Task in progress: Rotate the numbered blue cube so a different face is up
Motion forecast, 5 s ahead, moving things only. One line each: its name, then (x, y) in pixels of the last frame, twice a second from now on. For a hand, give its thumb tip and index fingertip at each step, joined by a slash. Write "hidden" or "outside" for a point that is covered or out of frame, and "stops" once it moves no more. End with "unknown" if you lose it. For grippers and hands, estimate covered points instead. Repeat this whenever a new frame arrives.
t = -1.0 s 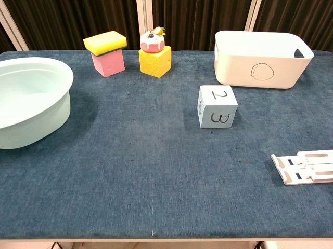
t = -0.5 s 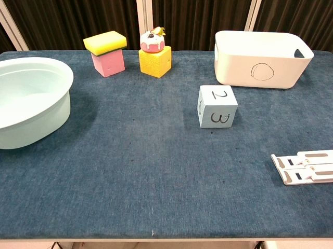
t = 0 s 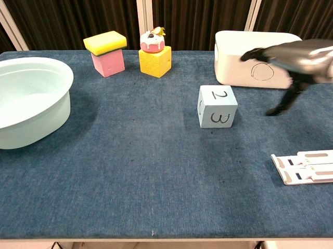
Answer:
numbered blue cube: (217, 106) (217, 106) (215, 105) (204, 98) (197, 87) (212, 103) (219, 105) (219, 105) (219, 105) (213, 104) (206, 94)
five-fingered robot hand: (267, 113)/(241, 59) (230, 117)/(208, 70) (209, 119)/(195, 85) (195, 107)/(188, 82) (192, 90)/(189, 65) (210, 105)/(207, 83) (226, 108)/(215, 64) (246, 102)/(222, 58) (227, 118)/(204, 75) (211, 119)/(200, 84) (201, 104)/(199, 72)

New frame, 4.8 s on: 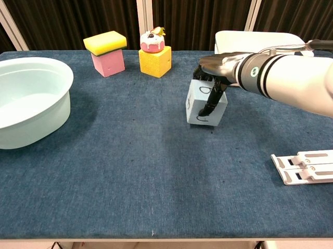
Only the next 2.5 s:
numbered blue cube: (206, 103) (206, 84) (204, 87) (208, 100) (213, 103) (214, 103)
five-fingered robot hand: (200, 115)/(194, 81) (202, 91)/(204, 61) (201, 92)/(208, 63) (205, 106)/(208, 74) (219, 109)/(216, 67) outside

